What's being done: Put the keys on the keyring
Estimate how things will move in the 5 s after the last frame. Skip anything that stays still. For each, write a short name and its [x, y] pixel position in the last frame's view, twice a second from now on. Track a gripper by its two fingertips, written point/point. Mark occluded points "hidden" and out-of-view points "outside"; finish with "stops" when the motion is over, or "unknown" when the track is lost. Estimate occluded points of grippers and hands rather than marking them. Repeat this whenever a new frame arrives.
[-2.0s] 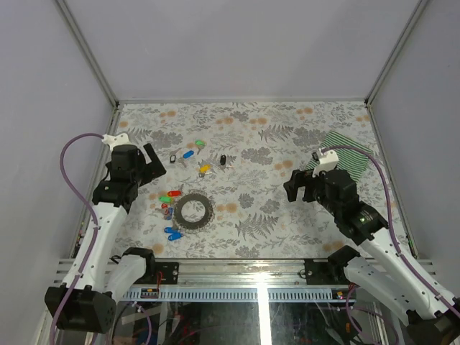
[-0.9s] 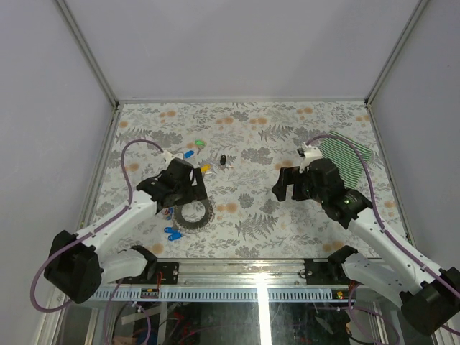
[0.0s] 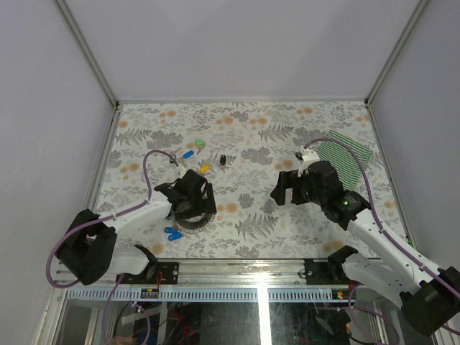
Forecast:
metal keyring disc with tagged keys: [191, 211] [191, 211] [207, 220] [220, 226] [220, 226] [220, 226] [219, 226] [219, 226] [219, 226] [218, 228] [217, 230]
robot's left gripper: [192, 216]/[215, 211] [198, 221]/[221, 216] [217, 228]/[241, 228] [235, 216]/[259, 218] [217, 215]/[238, 215] [216, 223]/[236, 223] [220, 225]/[234, 225] [227, 231]/[232, 231] [230, 231]/[232, 232] stops
robot's right gripper: [272, 194]/[293, 190] [271, 195]/[292, 191] [274, 194]/[295, 192] [281, 197]/[302, 199] [263, 215]/[280, 217] [249, 226]/[263, 231] [241, 225]/[250, 230] [236, 223]/[243, 229] [237, 224]/[241, 227] [235, 223]/[240, 226] [235, 222]/[238, 224]

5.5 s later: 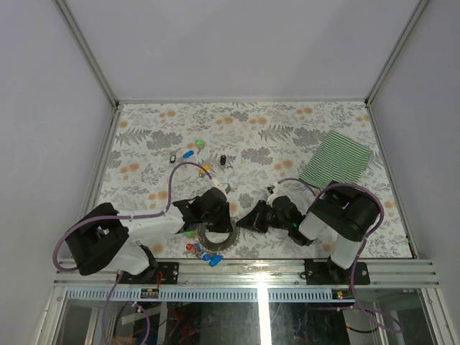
metal keyring disc with tagged keys: [216, 232] [220, 227] [225, 221] [239, 208] [252, 200] [256, 214] [256, 217] [256, 220] [256, 221] [256, 216] [249, 206]
robot's left gripper: [232, 230]/[233, 230] [234, 219]/[237, 219] [213, 192]/[231, 194] [205, 175]/[225, 182] [205, 168]/[223, 179] [219, 179]/[230, 196] [233, 190]/[241, 211] [241, 196]/[246, 217] [246, 203]/[247, 216] [247, 208]/[247, 211] [239, 202]/[239, 205]
robot's right gripper: [237, 223]/[237, 223] [240, 221]/[240, 221] [246, 209]/[246, 209] [248, 195]/[248, 195] [254, 185]/[254, 185] [259, 205]/[259, 205] [259, 209]/[259, 209] [257, 209]/[257, 209] [255, 210]/[255, 210] [253, 210]/[253, 210] [260, 217]/[259, 197]

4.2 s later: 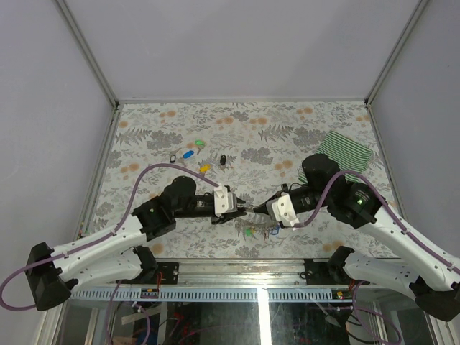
metal keyring disc with tagged keys: [257, 219] [256, 214] [242, 199] [233, 194] [227, 189] [226, 189] [226, 189] [226, 189] [226, 189] [226, 188] [224, 186]
robot's left gripper: [247, 206]/[248, 214] [245, 205]/[245, 208] [233, 195]/[234, 198] [227, 193]/[226, 196] [223, 189]/[223, 192] stops
robot's right gripper: [254, 210]/[254, 210] [256, 214]/[253, 204] [261, 205]/[266, 187] [257, 202]/[269, 192] [246, 193]/[252, 190] [237, 191]/[242, 190] [233, 194]/[239, 193] [231, 196]/[236, 195] [231, 197]/[235, 196] [235, 196]/[241, 194] [237, 193]/[242, 192]

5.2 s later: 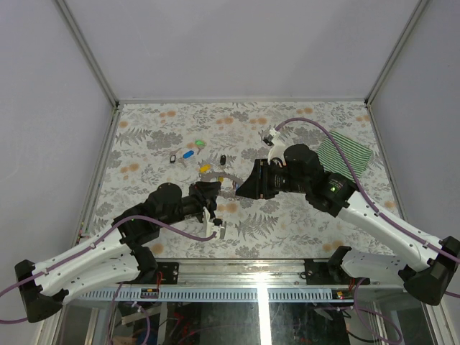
metal keyring disc with tagged keys: [223, 185] [222, 183] [222, 183] [222, 183] [222, 183] [222, 183] [222, 183] [221, 183] [232, 193] [237, 201] [246, 200]
robot's left gripper: [222, 186]/[222, 188] [222, 184]/[221, 187] [222, 183]/[222, 186] [222, 183]/[222, 186] [222, 183]/[222, 186] [222, 183]/[222, 186] [222, 183]/[222, 185] [222, 183]/[222, 186] [225, 189]/[226, 195] [227, 193]/[228, 202] [226, 186]/[231, 202]
robot's right gripper: [236, 193]/[242, 192] [236, 194]/[241, 193] [235, 195]/[241, 194] [235, 196]/[240, 195] [234, 195]/[239, 195] [234, 195]/[237, 194] [236, 194]/[236, 194] [234, 192]/[234, 192] [235, 188]/[235, 188] [239, 187]/[239, 187] [248, 183]/[248, 183]

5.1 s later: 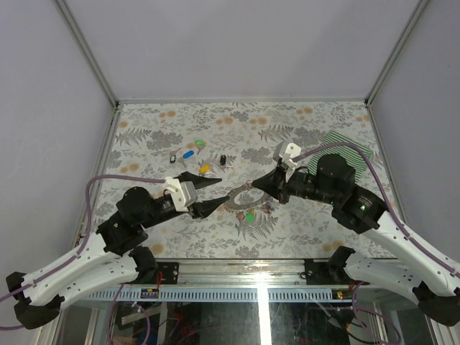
metal keyring disc with tagged keys: [248, 199] [249, 204] [251, 209] [250, 212] stops
robot's left gripper: [225, 182]/[231, 197] [234, 184]/[238, 199] [237, 189]/[240, 202] [242, 188]/[244, 197] [244, 189]/[246, 197] [246, 190]/[248, 198] [246, 192]/[249, 204] [246, 194]/[248, 211] [248, 193]/[250, 203] [250, 193]/[251, 201] [250, 187]/[252, 195]
robot's right gripper: [253, 183]/[253, 183] [259, 188]/[259, 188] [260, 198]/[260, 198] [257, 202]/[257, 202] [255, 200]/[255, 200] stops

